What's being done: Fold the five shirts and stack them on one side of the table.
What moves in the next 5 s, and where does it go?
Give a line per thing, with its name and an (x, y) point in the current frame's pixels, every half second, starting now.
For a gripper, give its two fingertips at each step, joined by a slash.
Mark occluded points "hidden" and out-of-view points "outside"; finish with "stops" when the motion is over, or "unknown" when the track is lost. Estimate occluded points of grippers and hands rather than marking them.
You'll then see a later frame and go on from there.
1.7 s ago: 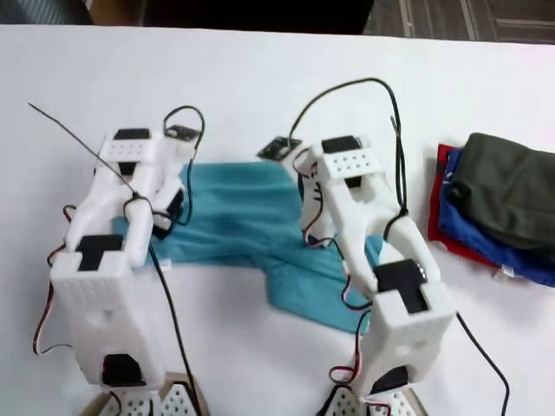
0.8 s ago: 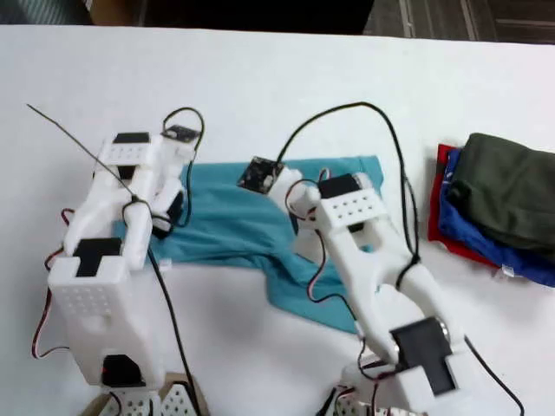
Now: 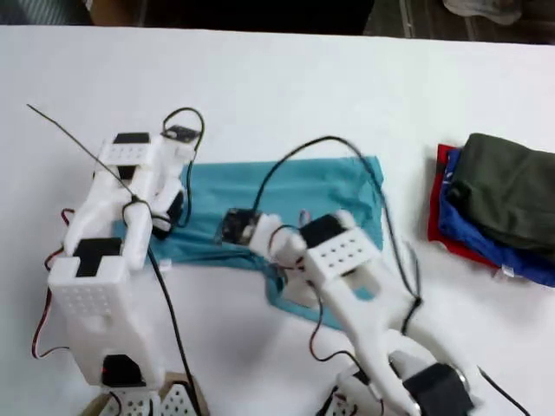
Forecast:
teal shirt: (260, 225) (260, 225) (260, 225) (260, 225) (260, 226) (256, 222) (248, 211) stops
right gripper: (288, 292)/(312, 280) (292, 301)/(310, 292) (296, 311)/(309, 304) (300, 320)/(307, 316) (304, 312)/(310, 309) (315, 262)/(322, 259) (313, 208)/(320, 205) (310, 197)/(322, 193) (326, 219)/(344, 213) (350, 226)/(368, 222) (326, 222)/(345, 217)

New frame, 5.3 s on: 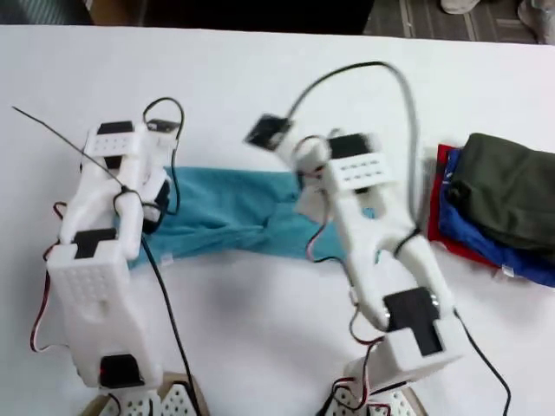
teal shirt: (248, 215) (249, 216) (249, 218) (249, 218) (249, 218) (249, 218) (249, 218) (249, 218) (232, 218) (191, 218) (164, 218)
left gripper: (139, 230)/(146, 231) (139, 230)/(146, 231) (139, 230)/(146, 231) (144, 227)/(151, 228) (143, 214)/(157, 216) (117, 215)/(145, 216) (103, 224)/(138, 224) (117, 223)/(139, 223) (114, 221)/(121, 221) (74, 219)/(81, 218) (57, 214)/(64, 214)
right gripper: (312, 220)/(331, 213) (290, 238)/(310, 229) (280, 240)/(301, 228) (285, 225)/(305, 214) (294, 210)/(315, 200) (307, 221)/(328, 210) (318, 231)/(339, 219) (319, 229)/(339, 218) (321, 231)/(342, 221) (326, 238)/(346, 230) (331, 243)/(351, 238)

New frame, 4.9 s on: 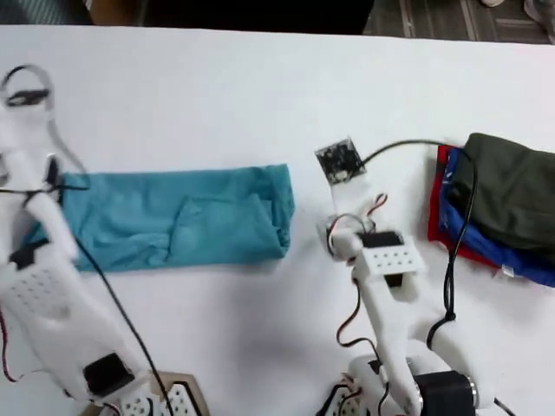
teal shirt: (159, 218) (185, 217) (211, 215) (226, 214) (226, 215) (225, 215) (225, 215) (225, 215) (225, 216) (228, 218) (232, 220)
left gripper: (42, 217)/(49, 216) (116, 205)/(123, 206) (191, 194)/(198, 196) (219, 185)/(229, 188) (178, 180)/(194, 180) (136, 175)/(160, 172) (154, 183)/(171, 184) (143, 192)/(154, 192) (88, 204)/(99, 203) stops
right gripper: (330, 244)/(349, 238) (339, 242)/(359, 239) (348, 241)/(369, 239) (352, 240)/(373, 239) (348, 240)/(369, 238) (343, 240)/(364, 237) (263, 192)/(284, 180) (253, 187)/(275, 174) (239, 210)/(248, 204) (252, 226)/(260, 221) (273, 236)/(281, 231)

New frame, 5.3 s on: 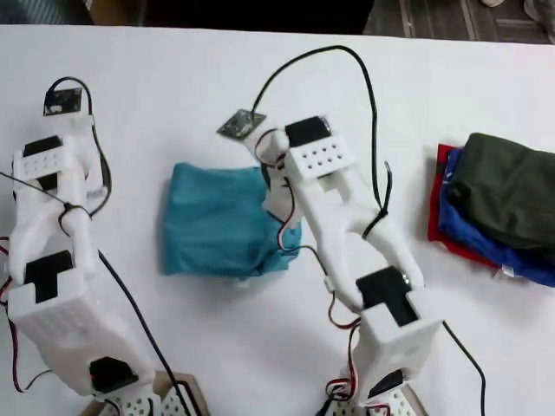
left gripper: (86, 200)/(97, 199) (80, 204)/(91, 202) (104, 213)/(114, 213) (129, 222)/(137, 223) (154, 231)/(160, 234) (156, 223)/(163, 225) (159, 215)/(166, 217) (166, 203)/(173, 204) (174, 189)/(181, 190) (183, 180)/(190, 182) (185, 179)/(192, 181)
right gripper: (286, 228)/(295, 224) (263, 254)/(274, 246) (267, 233)/(278, 226) (272, 211)/(282, 206) (277, 190)/(285, 185) (285, 188)/(294, 183) (294, 185)/(302, 181) (294, 205)/(305, 198) (289, 239)/(304, 228) (287, 257)/(304, 243) (289, 253)/(307, 241)

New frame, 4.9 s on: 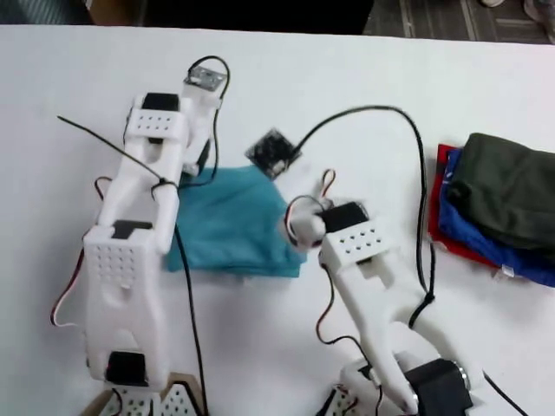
left gripper: (185, 179)/(192, 181) (185, 179)/(192, 181) (172, 176)/(179, 177) (160, 149)/(171, 150) (120, 148)/(132, 146) (114, 155)/(125, 154) (109, 161)/(119, 160) (106, 162)/(116, 160) (106, 162)/(116, 160) (104, 159)/(115, 158) (102, 155)/(113, 153)
right gripper: (289, 248)/(308, 236) (290, 274)/(304, 264) (290, 271)/(303, 262) (287, 233)/(308, 220) (281, 218)/(307, 210) (266, 217)/(299, 205) (255, 217)/(295, 202) (260, 220)/(306, 205) (267, 225)/(319, 213) (274, 223)/(330, 216) (272, 225)/(326, 216)

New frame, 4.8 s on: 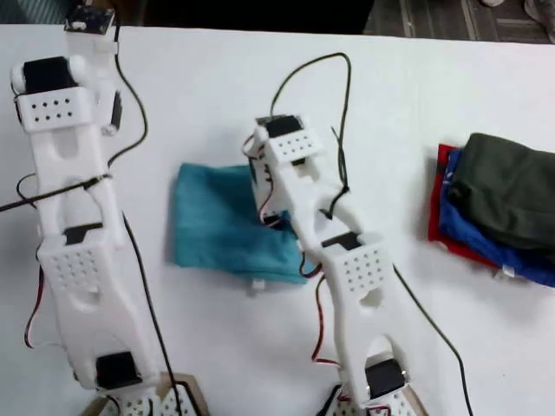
teal shirt: (245, 222) (245, 222) (245, 222) (257, 205) (318, 189) (392, 174) (460, 162) (482, 136) (509, 149) (514, 164) (519, 179)
right gripper: (271, 225)/(329, 216) (272, 225)/(322, 216) (278, 225)/(290, 221) (292, 196)/(302, 194) (349, 185)/(359, 184) (417, 178)/(427, 178) (475, 172)/(486, 173) (492, 156)/(502, 158) (538, 173)/(548, 176) outside outside

